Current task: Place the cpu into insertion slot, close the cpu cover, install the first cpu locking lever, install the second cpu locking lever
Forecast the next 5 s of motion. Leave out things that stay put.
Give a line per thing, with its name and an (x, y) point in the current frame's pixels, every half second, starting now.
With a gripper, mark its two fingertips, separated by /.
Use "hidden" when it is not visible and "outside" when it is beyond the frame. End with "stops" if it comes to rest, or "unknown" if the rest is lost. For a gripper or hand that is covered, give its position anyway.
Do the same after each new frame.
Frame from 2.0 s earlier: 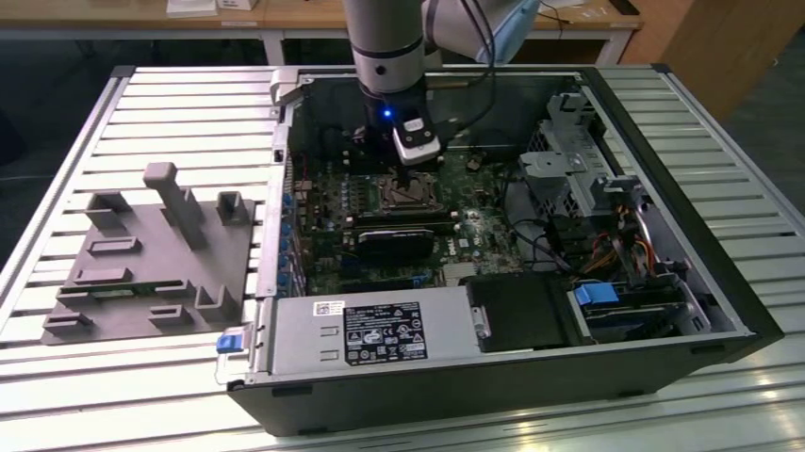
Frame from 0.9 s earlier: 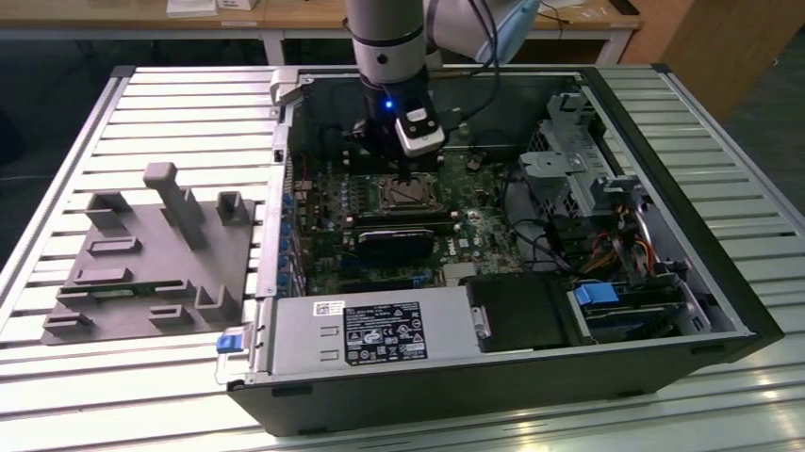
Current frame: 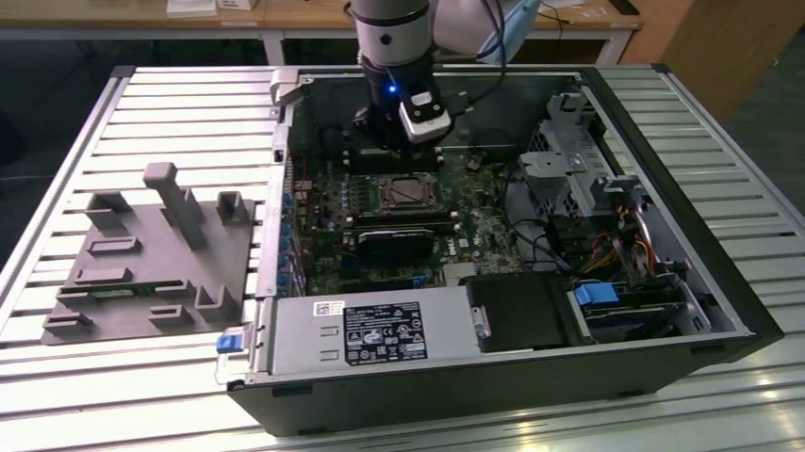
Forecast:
gripper: (410, 174)/(410, 174) (411, 173)/(411, 173) (411, 173)/(411, 173) (412, 174)/(411, 174) (412, 176)/(412, 176) (413, 181)/(413, 181) (414, 186)/(414, 186) (415, 191)/(414, 191) (412, 196)/(412, 196) (408, 199)/(407, 199) (401, 202)/(401, 202)

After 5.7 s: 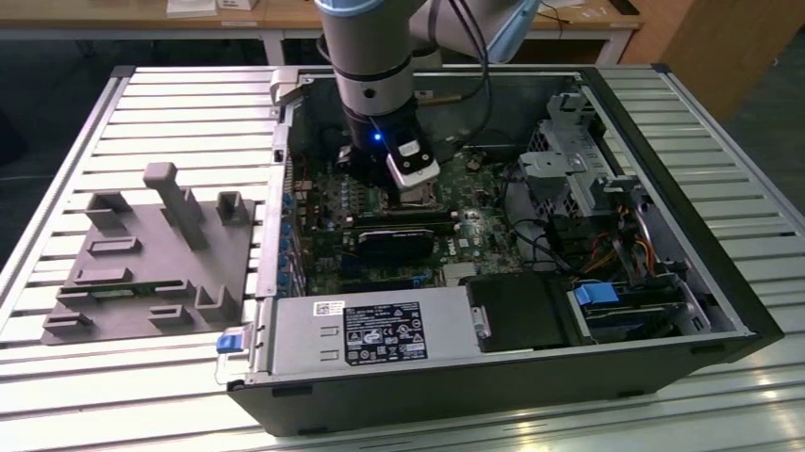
gripper: (397, 207)/(397, 207) (396, 211)/(395, 211) (395, 210)/(395, 210) (393, 209)/(393, 209) (392, 211)/(391, 211) (388, 211)/(388, 211) (386, 212)/(385, 212) stops

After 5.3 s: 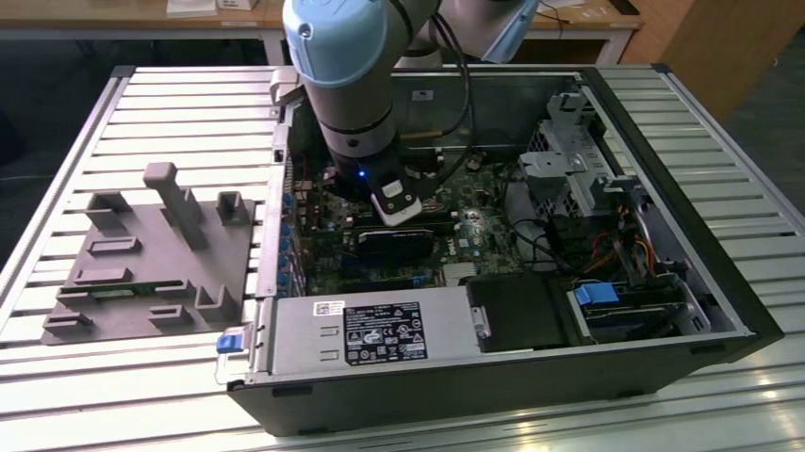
gripper: (382, 214)/(382, 214) (382, 209)/(382, 209) (383, 206)/(383, 206) (393, 205)/(393, 205) (403, 205)/(403, 205) (406, 203)/(405, 203) (407, 200)/(407, 200) (409, 198)/(408, 198) (410, 196)/(409, 196) (410, 192)/(409, 192) (410, 188)/(410, 188)

